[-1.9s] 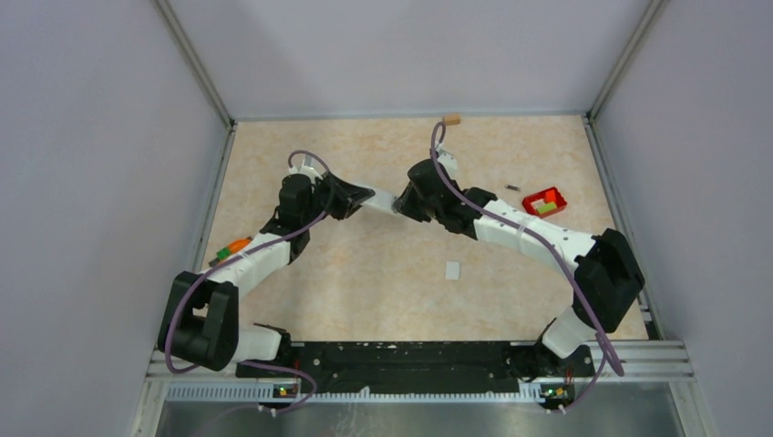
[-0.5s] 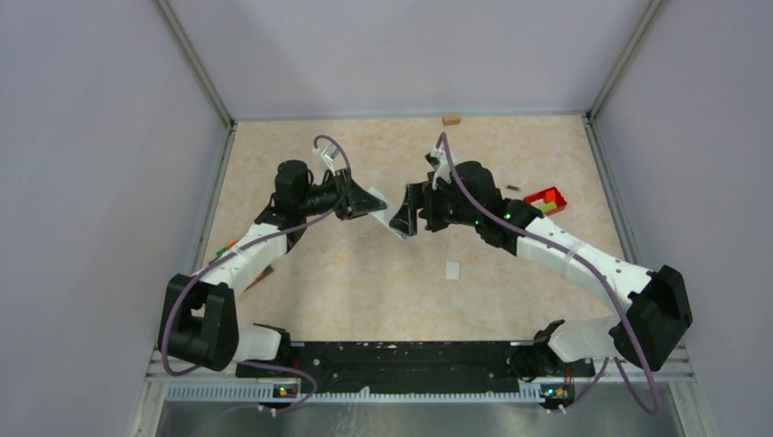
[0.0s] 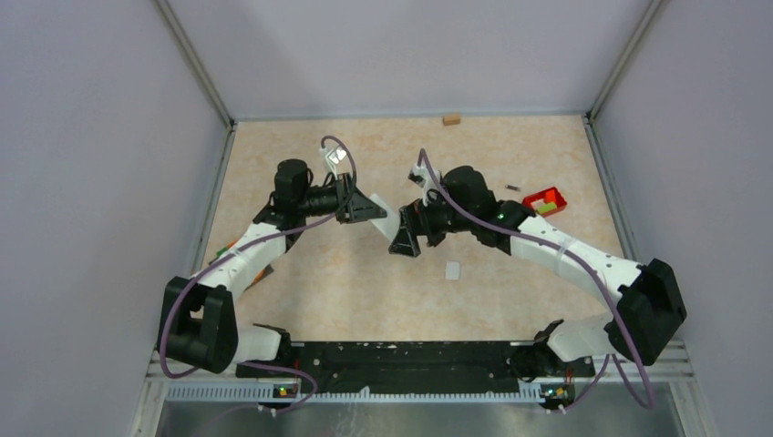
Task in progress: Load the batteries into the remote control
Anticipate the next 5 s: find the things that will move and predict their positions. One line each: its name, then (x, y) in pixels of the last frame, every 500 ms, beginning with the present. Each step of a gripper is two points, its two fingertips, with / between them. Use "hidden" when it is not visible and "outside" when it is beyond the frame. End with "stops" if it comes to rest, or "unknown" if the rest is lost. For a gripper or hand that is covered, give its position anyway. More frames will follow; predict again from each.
robot's right gripper: (390, 249)/(411, 233) (393, 256)/(405, 241) (392, 258)/(404, 242) (394, 252)/(404, 240) (395, 248)/(402, 241) (392, 244)/(400, 238) (389, 243)/(398, 235) (394, 253)/(399, 243) (394, 249)/(398, 244) (389, 245)/(396, 238) (398, 232)/(409, 231)

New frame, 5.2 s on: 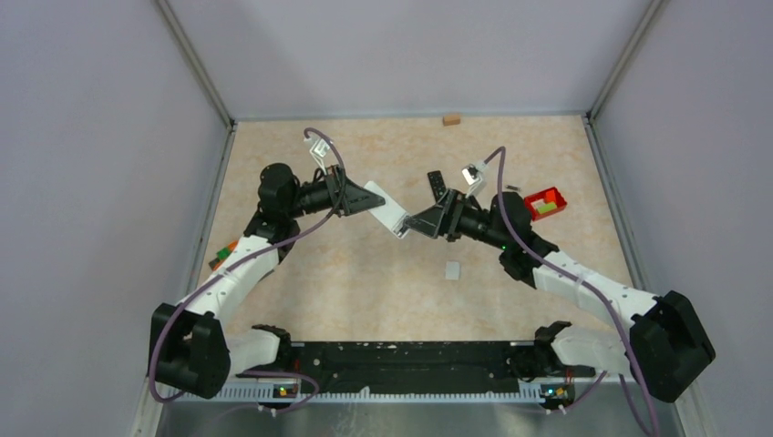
small dark battery: (512, 187) (512, 187) (512, 187) hidden (512, 187) (512, 187) (512, 189) (511, 192) (510, 204) (511, 219) (514, 236)
robot's left gripper: (382, 198)/(384, 198) (381, 195)/(383, 195) (379, 193)/(381, 193) (368, 196)/(371, 195) stops
robot's right gripper: (405, 220)/(417, 221) (408, 215)/(412, 216) (405, 209)/(414, 210) (456, 175)/(476, 182) (502, 178)/(515, 186) (505, 180)/(519, 189) (514, 186)/(524, 193) (509, 188)/(518, 191) (502, 200)/(506, 201) (503, 215)/(508, 216) (509, 219)/(521, 226)

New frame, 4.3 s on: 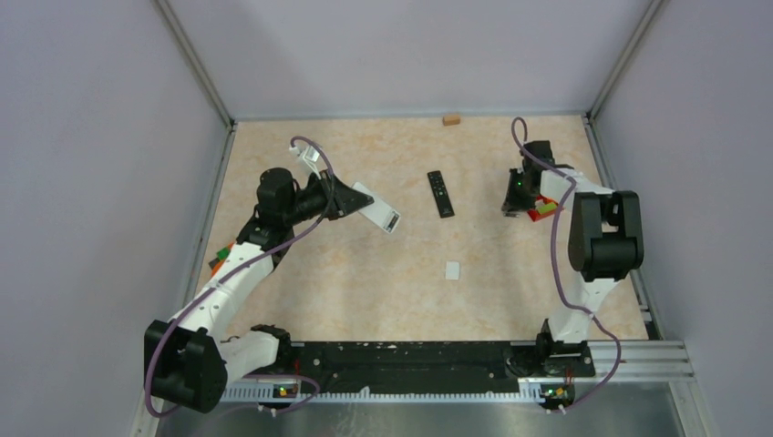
white remote control: (376, 206) (376, 206) (377, 205) (377, 205) (377, 205) (378, 202) (375, 193) (372, 187) stops
small dark battery: (510, 214) (513, 230) (516, 247) (517, 255) (517, 253) (489, 227) (432, 206) (394, 193) hidden hidden hidden
robot's left gripper: (369, 199)/(372, 198) (369, 198)/(372, 197) (369, 196)/(372, 195) (369, 196)/(372, 195) (369, 196)/(372, 195) (370, 193)/(372, 192) (366, 187)/(367, 185) (364, 181)/(365, 179) stops
robot's right gripper: (503, 209)/(507, 211) (506, 215)/(516, 219) (511, 247)/(522, 257) (516, 248)/(523, 256) (520, 248)/(522, 250) (497, 225)/(498, 225) (417, 177)/(418, 177) (396, 177)/(397, 178) (395, 182)/(397, 182) (391, 180)/(399, 182) (392, 171)/(419, 179)

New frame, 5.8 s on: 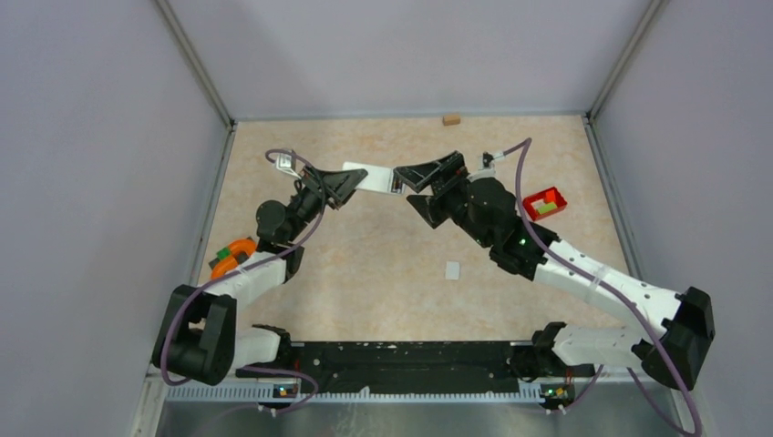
white remote control: (372, 177) (370, 176) (369, 175) (368, 174) (368, 174) (366, 181) (361, 194) (348, 201) (342, 201) (341, 200) (350, 207)
small dark battery: (396, 182) (396, 180) (396, 179) (395, 179) (394, 179) (391, 186) (384, 199) (369, 205) (363, 205) (362, 205) (370, 213)
robot's left gripper: (365, 171)/(364, 169) (364, 168)/(363, 167) (362, 167)/(361, 166) (362, 167)/(360, 166) (360, 166)/(359, 165) (363, 171)/(362, 169) (354, 187)/(355, 185) (338, 197)/(341, 194) stops
robot's right gripper: (397, 169)/(409, 195) (389, 167)/(393, 196) (395, 160)/(395, 190) (392, 165)/(392, 184) (390, 170)/(390, 179) (408, 166)/(416, 189) (427, 226)/(453, 227) (442, 270)/(459, 249) (452, 281)/(460, 256) (454, 282)/(460, 259) (454, 277)/(457, 262)

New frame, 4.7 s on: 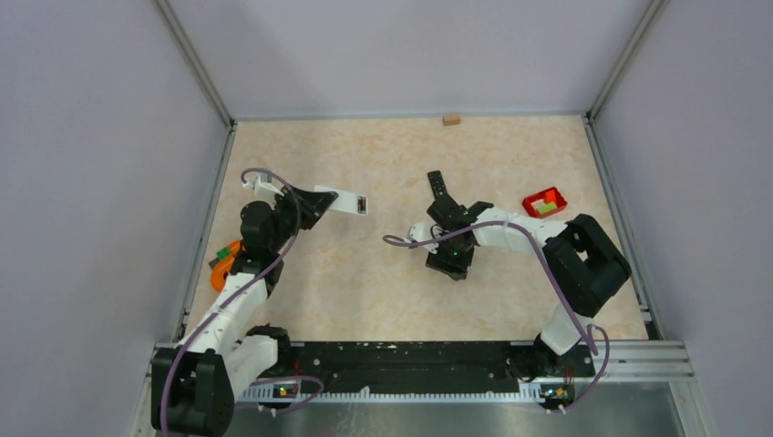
white remote control: (341, 200) (357, 211) (373, 221) (387, 228) stops
small dark battery: (361, 205) (376, 218) (392, 230) (403, 237) hidden hidden hidden hidden hidden hidden hidden
robot's left gripper: (332, 196)/(335, 193) (336, 199)/(339, 196) (365, 214)/(367, 212) (380, 218)/(382, 217) stops
robot's right gripper: (455, 278)/(459, 261) (447, 272)/(451, 257) (429, 247)/(435, 231) (414, 247)/(422, 232) (404, 243)/(412, 229) stops

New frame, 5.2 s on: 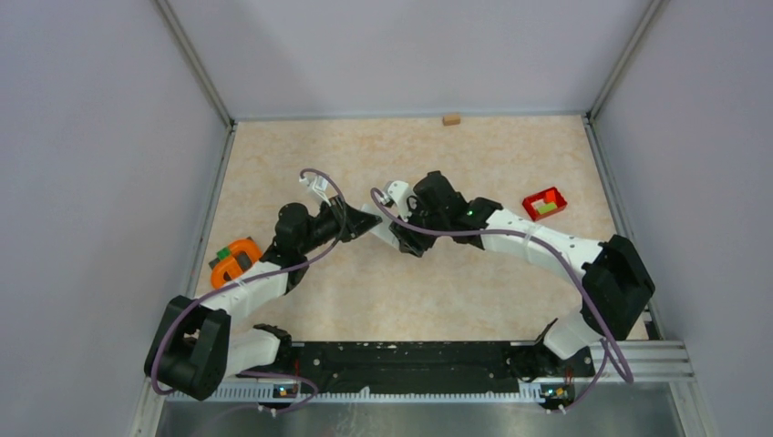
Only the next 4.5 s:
white remote control: (383, 227) (382, 226) (380, 225) (378, 223) (378, 227) (379, 231) (379, 234) (378, 238) (376, 241) (373, 244)
robot's left gripper: (378, 219)/(381, 218) (378, 217)/(380, 216) (377, 216)/(380, 215) (377, 215)/(379, 214) (378, 216)/(381, 215) (379, 216)/(382, 215) (381, 221)/(383, 219) (384, 232)/(386, 229) (386, 234)/(388, 231) (373, 239)/(376, 236)
robot's right gripper: (402, 247)/(410, 233) (401, 245)/(409, 231) (398, 244)/(408, 230) (396, 243)/(405, 230) (399, 246)/(408, 231) (399, 245)/(408, 231) (399, 250)/(410, 236) (402, 260)/(414, 245) (404, 258)/(417, 243) (410, 234)/(430, 227)

